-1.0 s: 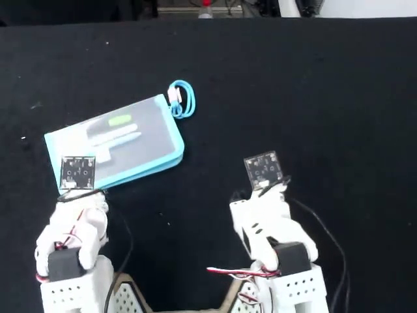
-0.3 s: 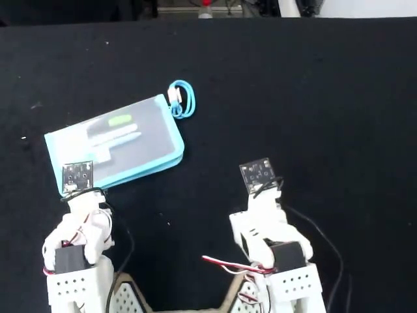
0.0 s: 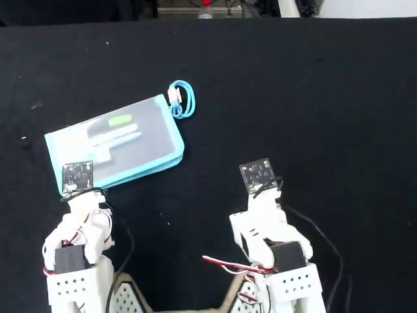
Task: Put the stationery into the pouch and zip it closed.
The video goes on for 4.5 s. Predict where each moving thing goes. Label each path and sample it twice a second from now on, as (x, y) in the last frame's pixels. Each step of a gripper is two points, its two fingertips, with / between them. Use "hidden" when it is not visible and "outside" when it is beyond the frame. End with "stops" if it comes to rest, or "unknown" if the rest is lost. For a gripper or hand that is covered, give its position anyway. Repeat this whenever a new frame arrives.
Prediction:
left gripper: (97, 213)/(93, 213) (100, 213)/(96, 213) (106, 213)/(102, 213) (109, 213)/(106, 213) stops
right gripper: (262, 208)/(257, 209) (273, 208)/(269, 209) stops

